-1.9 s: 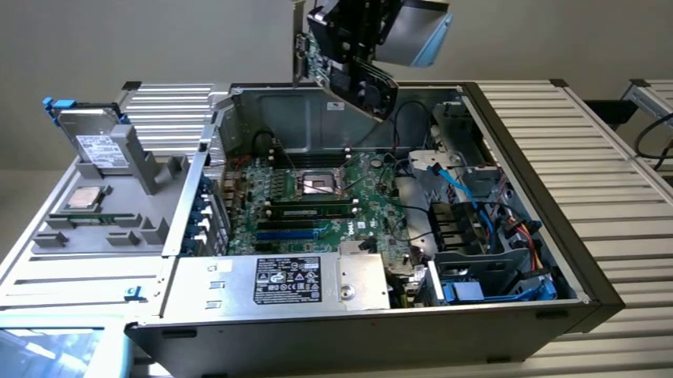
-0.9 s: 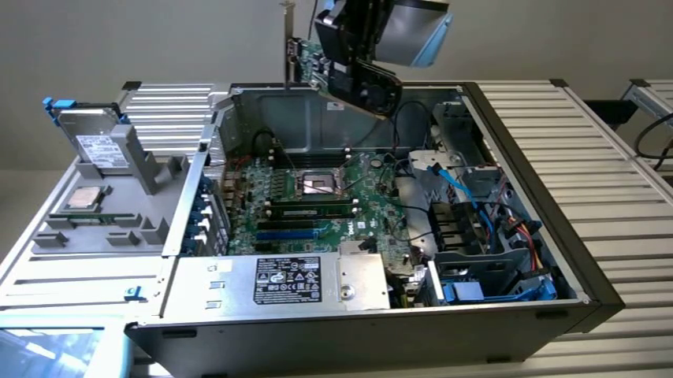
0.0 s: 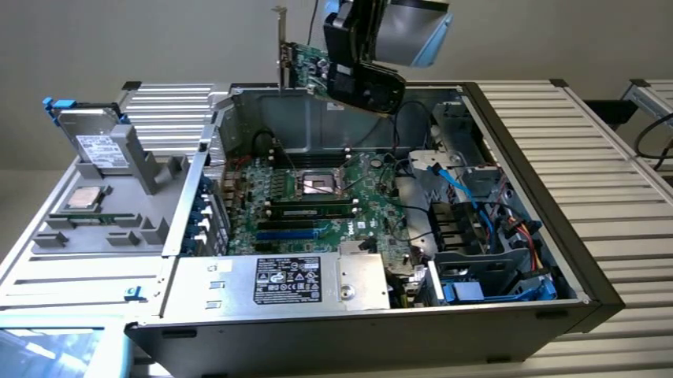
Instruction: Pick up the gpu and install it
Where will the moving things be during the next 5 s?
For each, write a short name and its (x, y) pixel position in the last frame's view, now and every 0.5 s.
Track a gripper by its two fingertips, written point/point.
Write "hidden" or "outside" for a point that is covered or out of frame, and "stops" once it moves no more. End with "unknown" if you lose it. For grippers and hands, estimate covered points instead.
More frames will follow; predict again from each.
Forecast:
green graphics card with black cooler: (345, 80) (345, 80) (345, 81) (346, 83) (348, 84) (349, 86) (349, 86) (343, 88) (335, 91) (326, 94) (321, 98)
gripper: (350, 80)/(345, 87) (351, 81)/(347, 88) (353, 81)/(350, 89) (355, 82)/(353, 90) (356, 83)/(355, 91) (357, 85)/(357, 92) (357, 85)/(358, 93) (353, 87)/(354, 94) (344, 91)/(344, 99) (335, 94)/(335, 102) (324, 95)/(325, 103)

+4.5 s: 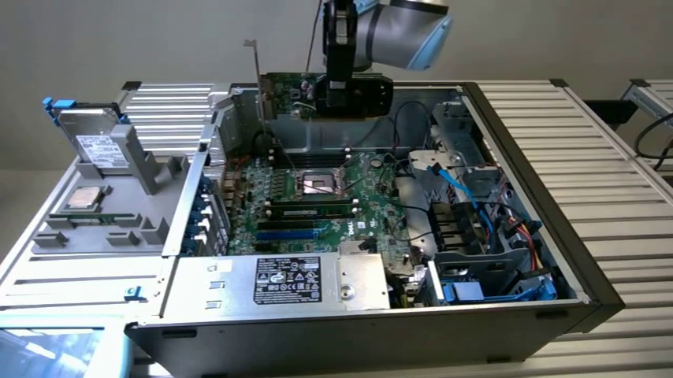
green graphics card with black cooler: (326, 94) (321, 98) (315, 101) (310, 105) (305, 108) (303, 117) (302, 125) (300, 133) (299, 142) (297, 147) (295, 152)
gripper: (335, 94)/(335, 102) (324, 95)/(325, 103) (317, 96)/(317, 103) (316, 101)/(316, 109) (315, 107)/(315, 115) (312, 114)/(313, 122) (310, 122)/(310, 131) (310, 131)/(310, 140) (308, 141)/(308, 150) (307, 148)/(307, 157) (304, 154)/(304, 163)

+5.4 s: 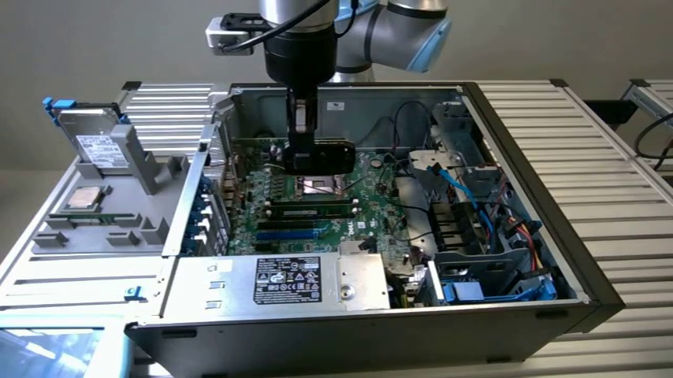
green graphics card with black cooler: (293, 156) (292, 159) (291, 162) (291, 164) (290, 167) (288, 172) (287, 181) (286, 190) (285, 196) (284, 200) (282, 203)
gripper: (303, 155)/(303, 165) (303, 156)/(303, 165) (304, 157)/(303, 167) (303, 160)/(303, 169) (301, 164)/(301, 174) (299, 171)/(299, 180) (298, 181)/(297, 191) (298, 189)/(297, 199) (297, 194)/(297, 204) (297, 199)/(296, 209) (296, 203)/(296, 213)

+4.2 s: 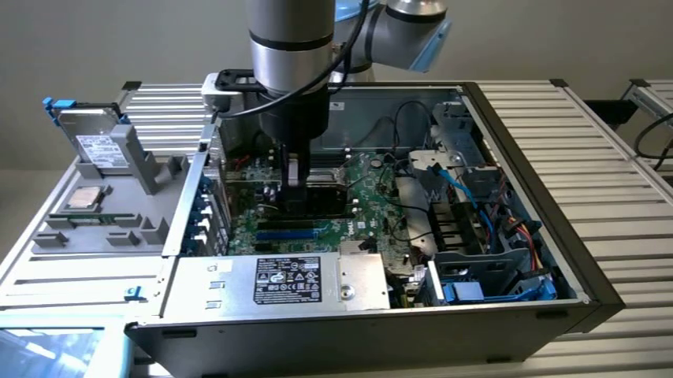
green graphics card with black cooler: (285, 198) (283, 201) (281, 204) (280, 207) (279, 208) (278, 208) (277, 209) stops
gripper: (297, 196)/(297, 206) (297, 200)/(296, 211) (296, 204)/(296, 215) (292, 207)/(292, 217) (293, 207)/(293, 217) (292, 208)/(291, 218) stops

